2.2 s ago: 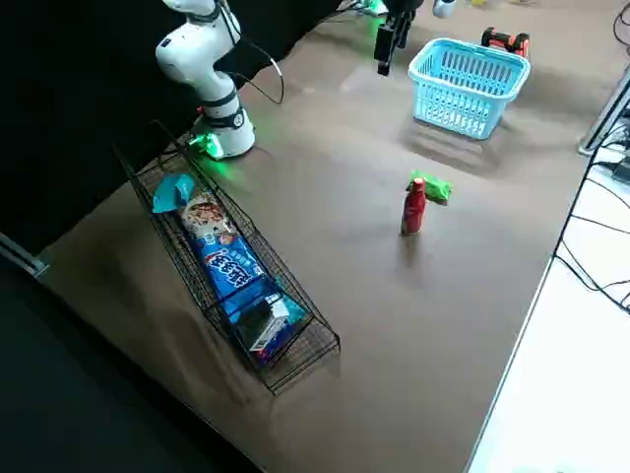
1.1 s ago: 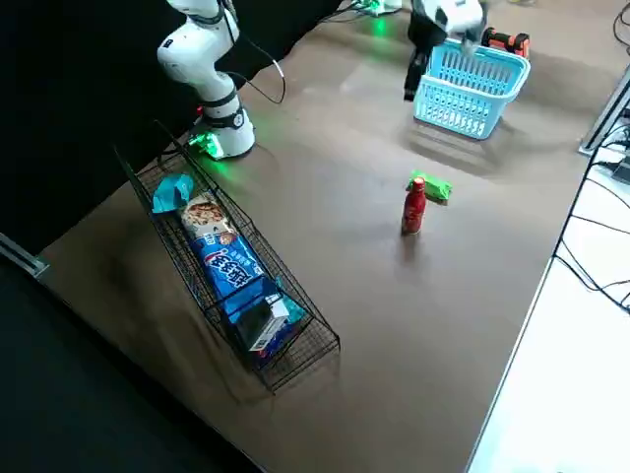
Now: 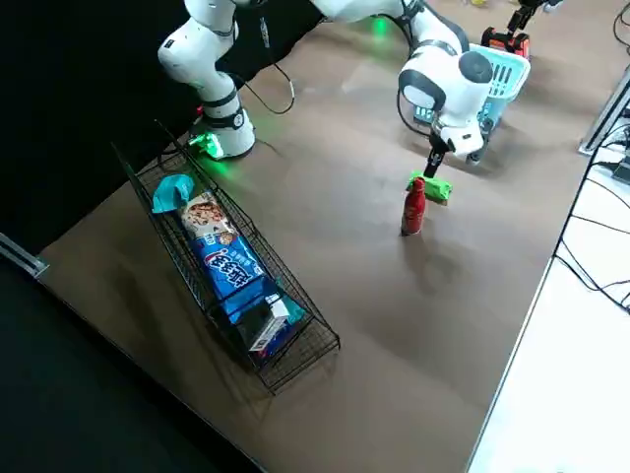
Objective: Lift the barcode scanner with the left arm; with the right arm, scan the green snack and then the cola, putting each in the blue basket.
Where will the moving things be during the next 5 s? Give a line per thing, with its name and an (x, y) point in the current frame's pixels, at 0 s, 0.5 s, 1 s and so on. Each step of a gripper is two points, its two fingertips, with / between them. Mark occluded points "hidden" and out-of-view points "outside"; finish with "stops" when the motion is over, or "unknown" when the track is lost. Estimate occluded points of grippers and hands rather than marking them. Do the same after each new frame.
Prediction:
green snack packet: (430, 186) (430, 186) (430, 186) (429, 186) (421, 174) (434, 123) (449, 74) (463, 44) (472, 22) hidden hidden
black and orange barcode scanner: (506, 42) (506, 42) (506, 42) (506, 42) (507, 41) (513, 39) (519, 37) hidden hidden hidden hidden
left gripper: (427, 177)/(437, 155) (426, 185)/(434, 166) (424, 192)/(432, 177) (425, 188)/(429, 181) (418, 176)/(422, 169) (429, 126)/(433, 120) (442, 78)/(446, 71) (452, 49)/(457, 43) (460, 28)/(465, 22) stops
right gripper: (509, 35)/(519, 28) (506, 43)/(517, 34) (504, 49)/(515, 40) (506, 46)/(512, 40) (507, 45)/(513, 39) (508, 43)/(514, 37) (508, 41)/(516, 36) outside outside outside outside

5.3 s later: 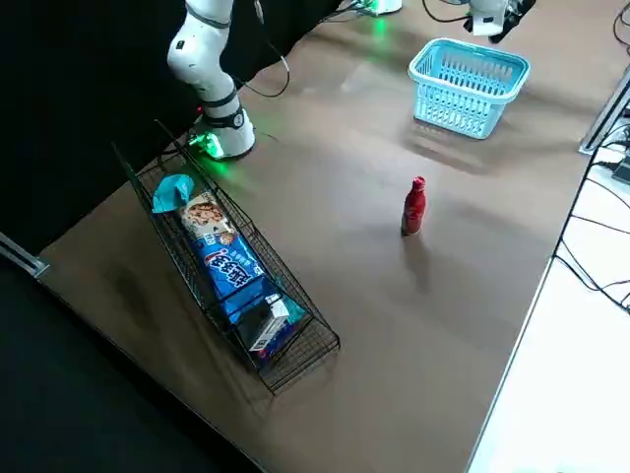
green snack packet: hidden hidden hidden hidden hidden (480, 99) (467, 121) stops
left gripper: (466, 28)/(471, 23) (466, 29)/(471, 23) (467, 29)/(471, 24) (468, 51)/(473, 46) (470, 76)/(475, 71) (471, 91)/(481, 83) (470, 95)/(486, 83) (454, 110)/(466, 103) (438, 126)/(447, 123) (424, 166)/(434, 146) (422, 181)/(430, 160)

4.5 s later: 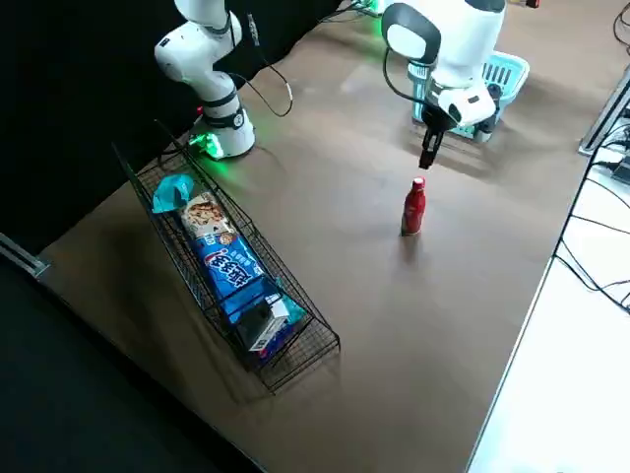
red cola bottle: (413, 208) (413, 208) (413, 208) (414, 208) (414, 207) (417, 191) (423, 145) (439, 87) (448, 52) (450, 29) (453, 7)
left gripper: (423, 169)/(433, 148) (421, 182)/(430, 161) (420, 195)/(426, 174) (418, 203)/(424, 184) (417, 199)/(422, 187) (418, 182)/(423, 175) (423, 135)/(431, 132) (439, 77)/(446, 73) outside outside outside

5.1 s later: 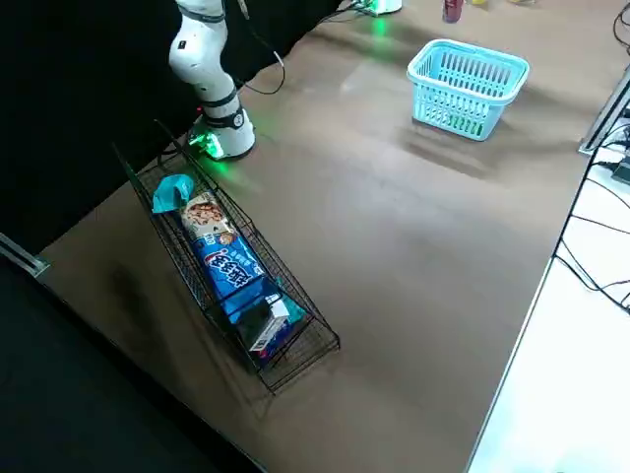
red cola bottle: (453, 4) (452, 4) (452, 3) (453, 4) (459, 8) (457, 7) (456, 7) (456, 7) (455, 8) (454, 16) (453, 28)
black and orange barcode scanner: hidden hidden hidden (480, 0) (480, 0) (480, 0) (479, 0) (477, 1) (475, 2) (485, 2) (500, 1)

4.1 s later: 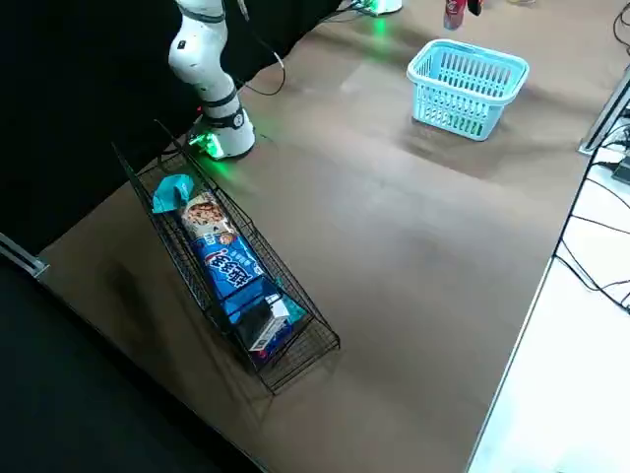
red cola bottle: (455, 8) (454, 19) (453, 31) (452, 44) (449, 79) (448, 82) stops
black and orange barcode scanner: (474, 2) (489, 2) (504, 1) (518, 2) (520, 18) (514, 25) (509, 32) (504, 37) (502, 37) stops
left gripper: outside outside outside (454, 29)/(460, 24) (452, 65)/(458, 60) (450, 70)/(456, 64) (448, 74)/(454, 69) (448, 77)/(454, 70) (451, 74)/(459, 62) (455, 71)/(463, 54) (446, 70)/(457, 50)
right gripper: outside outside outside outside (512, 20)/(520, 16) (508, 27)/(516, 22) (504, 34)/(512, 29) (501, 40)/(509, 34) (499, 39)/(508, 30) (497, 37)/(507, 27) outside

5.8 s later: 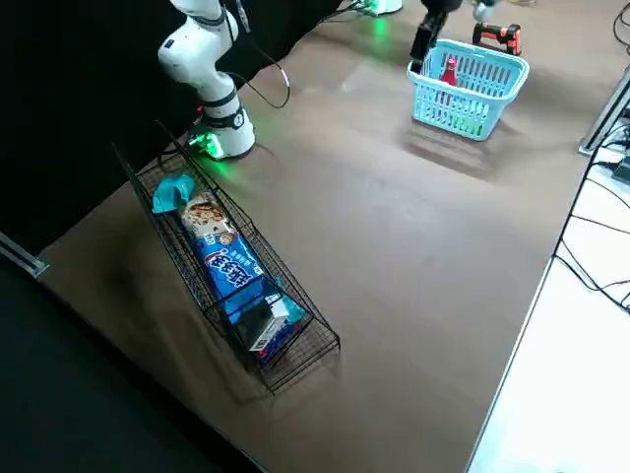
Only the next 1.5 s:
left gripper: (415, 72)/(430, 48) (406, 67)/(422, 43) (397, 62)/(415, 39) (391, 59)/(409, 35)

